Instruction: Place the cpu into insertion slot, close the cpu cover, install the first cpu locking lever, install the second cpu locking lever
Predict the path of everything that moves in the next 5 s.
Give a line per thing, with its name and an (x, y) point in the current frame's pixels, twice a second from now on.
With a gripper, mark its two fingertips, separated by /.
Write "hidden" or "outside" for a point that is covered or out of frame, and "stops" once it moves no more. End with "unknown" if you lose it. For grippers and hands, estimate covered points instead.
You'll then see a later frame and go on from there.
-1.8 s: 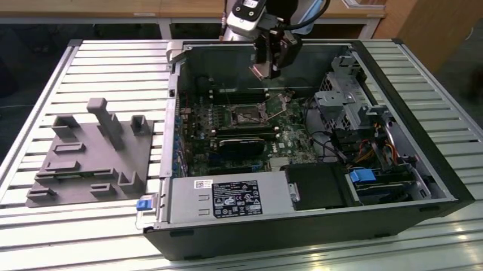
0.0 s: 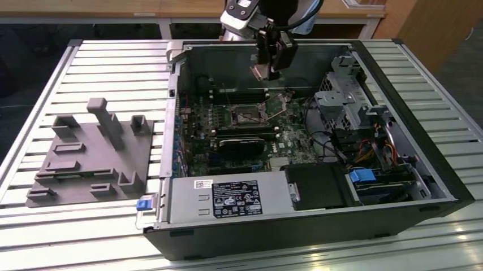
square silver CPU: (263, 71) (263, 71) (263, 72) (263, 73) (263, 75) (263, 78) (262, 81) (262, 82) (261, 84) stops
gripper: (271, 88)/(263, 73) (271, 88)/(263, 74) (270, 89)/(264, 74) (270, 89)/(264, 75) (269, 92)/(263, 77) (268, 95)/(263, 80) (267, 97)/(262, 83) (267, 98)/(262, 84) (267, 99)/(262, 85) stops

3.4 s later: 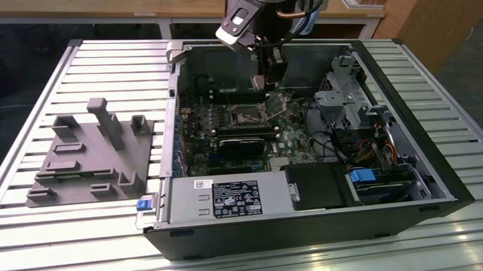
square silver CPU: (262, 82) (261, 83) (260, 85) (260, 86) (259, 88) (258, 90) (257, 91) (255, 93) (254, 95) (253, 97) (251, 98)
gripper: (267, 98)/(262, 84) (267, 99)/(262, 84) (267, 100)/(262, 86) (265, 101)/(261, 87) (264, 103)/(260, 89) (263, 104)/(259, 90) (261, 105)/(257, 91) (260, 107)/(257, 93) (259, 108)/(256, 94) (257, 109)/(253, 95) (255, 111)/(252, 97)

